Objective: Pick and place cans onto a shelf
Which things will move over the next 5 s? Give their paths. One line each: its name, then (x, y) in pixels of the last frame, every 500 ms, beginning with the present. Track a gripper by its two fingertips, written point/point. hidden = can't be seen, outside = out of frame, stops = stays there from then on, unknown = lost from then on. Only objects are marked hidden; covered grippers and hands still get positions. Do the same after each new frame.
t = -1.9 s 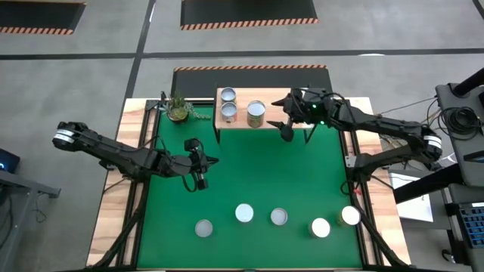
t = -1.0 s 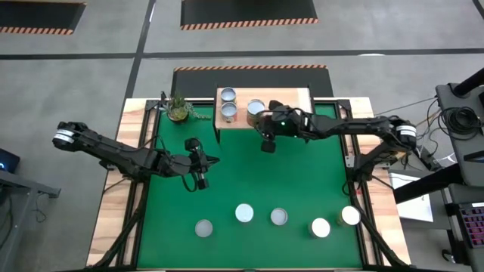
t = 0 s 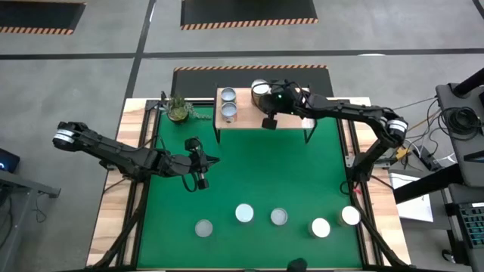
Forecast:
robot's left gripper: (219, 160)/(219, 160) (219, 160)/(219, 160) (224, 168)/(224, 168) (226, 203)/(226, 203) (227, 220)/(227, 220) (234, 219)/(234, 219) (239, 221)/(239, 221) stops
robot's right gripper: (259, 102)/(259, 102) (258, 124)/(258, 124) (265, 178)/(265, 178) (273, 197)/(273, 197) (265, 205)/(265, 205) (260, 212)/(259, 212) (260, 214)/(260, 213) (262, 215)/(260, 207) (256, 223)/(252, 205) (249, 224)/(245, 208) (252, 226)/(248, 211)

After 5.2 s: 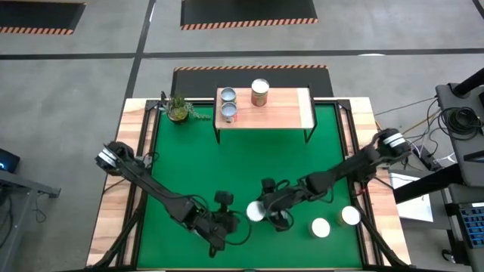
green-labelled can: (256, 211) (258, 180) (259, 148) (261, 117) (262, 116) (265, 113) (262, 115) stops
robot's left gripper: (238, 222)/(238, 222) (245, 203)/(245, 203) (241, 186)/(241, 186) (233, 181)/(233, 181) stops
robot's right gripper: (258, 218)/(254, 204) (263, 164)/(263, 149) (262, 125)/(264, 112) (261, 122)/(263, 109) (262, 119)/(264, 104) (264, 114)/(267, 99) (261, 117)/(264, 102) (260, 119)/(264, 103) (265, 110)/(269, 93) (279, 122)/(281, 112) (267, 121)/(268, 121)

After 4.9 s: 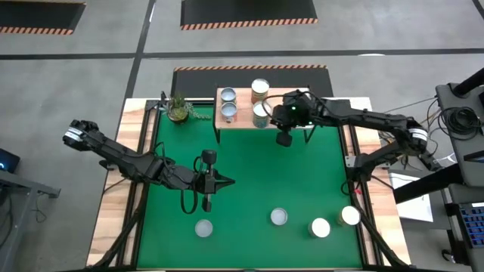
robot's right gripper: (270, 121)/(270, 121) (266, 118)/(266, 118) (273, 143)/(273, 143) (296, 196)/(296, 196) (329, 225)/(329, 225) (326, 232)/(333, 225) (319, 238)/(332, 225) (316, 239)/(329, 226) (313, 236)/(324, 223) (312, 229)/(320, 214) (294, 172)/(299, 154)

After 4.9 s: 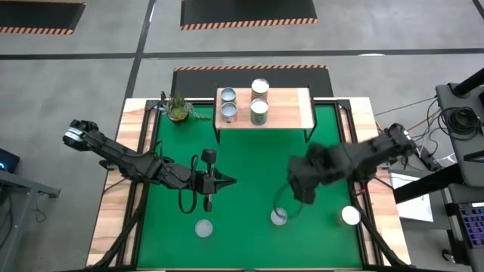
dark-labelled can: hidden (290, 120) (287, 112) (285, 113) (284, 113) (283, 110) (284, 111) (284, 111) (284, 111) (285, 106) (285, 102)
robot's right gripper: (299, 184)/(304, 167) (294, 129)/(298, 112) (290, 116)/(294, 101) (287, 118)/(292, 102) (286, 117)/(291, 102) (285, 115)/(290, 100) (284, 115)/(290, 98) (286, 111)/(292, 94) (282, 121)/(283, 117) (287, 111)/(287, 111) (286, 107)/(286, 107)

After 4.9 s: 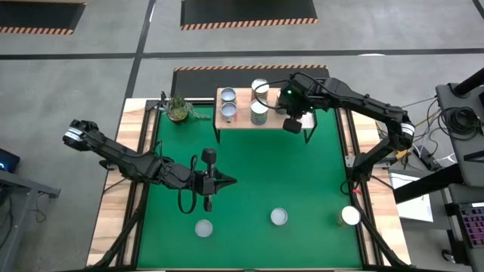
dark-labelled can: (285, 103) (285, 99) (286, 94) stops
robot's right gripper: (287, 109)/(287, 109) (286, 103)/(286, 103) (286, 94)/(286, 94) (285, 92)/(286, 92) (284, 116)/(284, 116) (298, 189)/(298, 189) (345, 222)/(346, 222) (348, 220)/(355, 215) (345, 224)/(360, 213) (345, 222)/(361, 210) (338, 222)/(350, 213)

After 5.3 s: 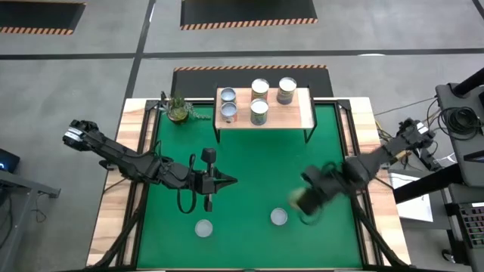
yellow-green labelled can: (301, 199) (284, 133) (287, 113) (287, 113) (287, 113) (287, 112) (287, 112) (286, 111) stops
robot's right gripper: (302, 204)/(312, 193) (285, 138)/(295, 125) (286, 113)/(296, 101) (285, 114)/(295, 100) (285, 110)/(295, 96) (292, 105)/(297, 98) (291, 108)/(291, 108) (288, 103)/(288, 103) (289, 103)/(289, 103) stops

